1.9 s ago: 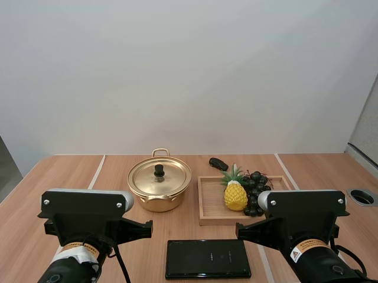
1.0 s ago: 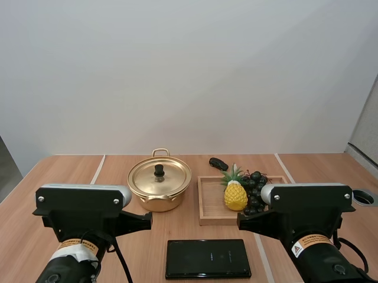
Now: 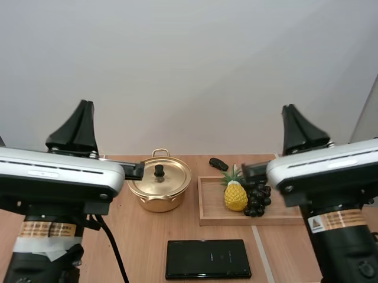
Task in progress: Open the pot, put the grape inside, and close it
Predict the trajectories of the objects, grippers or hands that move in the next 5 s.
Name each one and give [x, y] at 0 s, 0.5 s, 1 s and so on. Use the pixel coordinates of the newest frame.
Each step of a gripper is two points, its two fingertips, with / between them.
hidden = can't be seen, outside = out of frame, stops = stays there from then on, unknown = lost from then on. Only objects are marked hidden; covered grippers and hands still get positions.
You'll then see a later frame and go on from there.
robot's left gripper: [90, 110]/[90, 110] outside outside [108, 58]/[108, 58] [115, 68]/[115, 68] [124, 101]/[124, 101] [110, 100]/[141, 103] [112, 102]/[144, 107] [122, 111]/[150, 118] [143, 127]/[169, 130] [146, 151]/[170, 154]
robot's right gripper: [286, 114]/[286, 114] [310, 1]/[310, 1] [296, 47]/[296, 47] [281, 92]/[281, 92] [279, 96]/[281, 96] [274, 119]/[277, 119] [271, 145]/[305, 142] [271, 144]/[306, 142] [268, 143]/[303, 143] [266, 144]/[301, 144] [263, 144]/[298, 145]

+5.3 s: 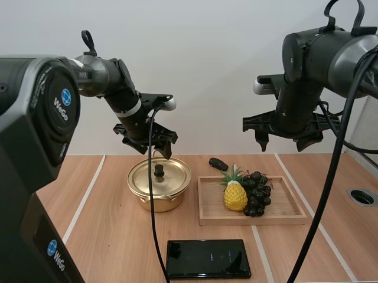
gold pot lid with black knob: [159, 176] [159, 176] [159, 176] [155, 155] [149, 129] [143, 103] hidden hidden hidden hidden hidden
robot's left gripper: [146, 150]/[169, 154] [146, 156]/[168, 161] [149, 164]/[170, 169] [157, 169]/[166, 170] [156, 153]/[164, 154] [138, 91]/[148, 94] outside outside outside outside outside
robot's right gripper: [263, 144]/[298, 145] [263, 144]/[298, 145] [263, 144]/[298, 145] [263, 144]/[298, 145] [263, 144]/[298, 145] [263, 144]/[298, 145] [261, 139]/[295, 140] [257, 134]/[289, 135] [249, 155]/[278, 157] [245, 175]/[274, 176] [246, 193]/[274, 193]

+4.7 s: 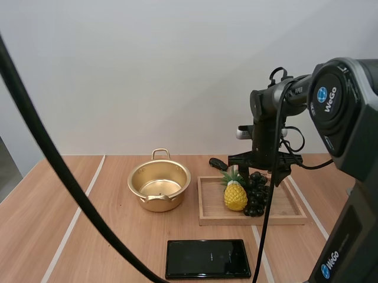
bunch of dark grapes: [256, 193] [256, 195] [259, 176] [263, 158] [262, 139] [242, 118] [207, 112] [170, 145] [165, 162] [164, 177] [158, 182]
robot's right gripper: [246, 181]/[274, 181] [246, 197]/[274, 197] [259, 199]/[275, 197] [272, 169]/[275, 169] [267, 132]/[269, 132] [269, 100]/[271, 100] [211, 97]/[213, 97] [174, 135]/[176, 134] [171, 149]/[172, 149] [168, 167]/[169, 166] [162, 172]/[163, 171]

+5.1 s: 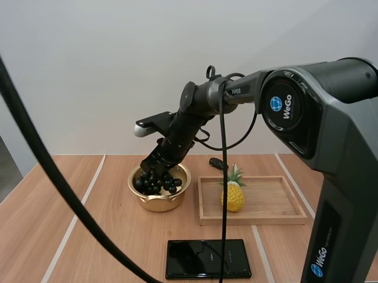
robot's left gripper: outside outside outside outside outside outside outside outside outside outside [116, 20]/[132, 22]
robot's right gripper: [157, 173]/[159, 172] [162, 176]/[163, 176] [159, 177]/[162, 176] [148, 183]/[169, 173] [141, 140]/[163, 130] [174, 65]/[201, 63] [223, 33]/[253, 35] [245, 35]/[245, 36] [260, 1]/[260, 1] outside outside

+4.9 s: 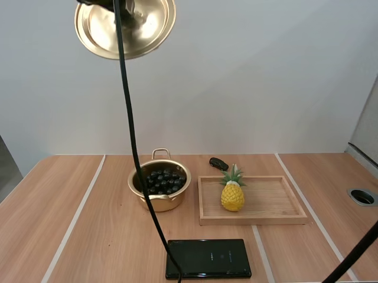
gold pot lid with black knob: [125, 17] [133, 68] [140, 119] [147, 138] [154, 149] [158, 159] [158, 168] [154, 171] [153, 172] [158, 174] [158, 175]
robot's left gripper: [114, 4]/[130, 6] [119, 66]/[134, 69] [134, 116]/[146, 118] [143, 137]/[153, 140] [148, 153]/[157, 156] [153, 150]/[162, 151] [153, 159]/[162, 161] [151, 161]/[160, 164] [150, 159]/[159, 162] [155, 164]/[163, 167] [154, 165]/[163, 168]

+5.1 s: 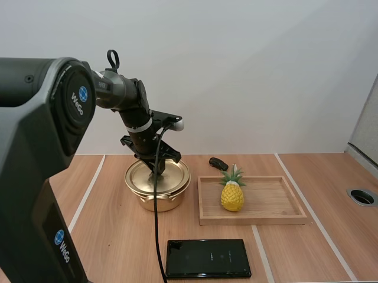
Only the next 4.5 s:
robot's left gripper: [154, 165]/[163, 168] [155, 170]/[163, 172] [155, 170]/[163, 172] [149, 153]/[171, 159] [155, 98]/[164, 100] [142, 31]/[143, 31] outside outside outside outside
robot's right gripper: outside outside outside outside outside outside outside outside [289, 53]/[289, 53] [330, 24]/[330, 24]

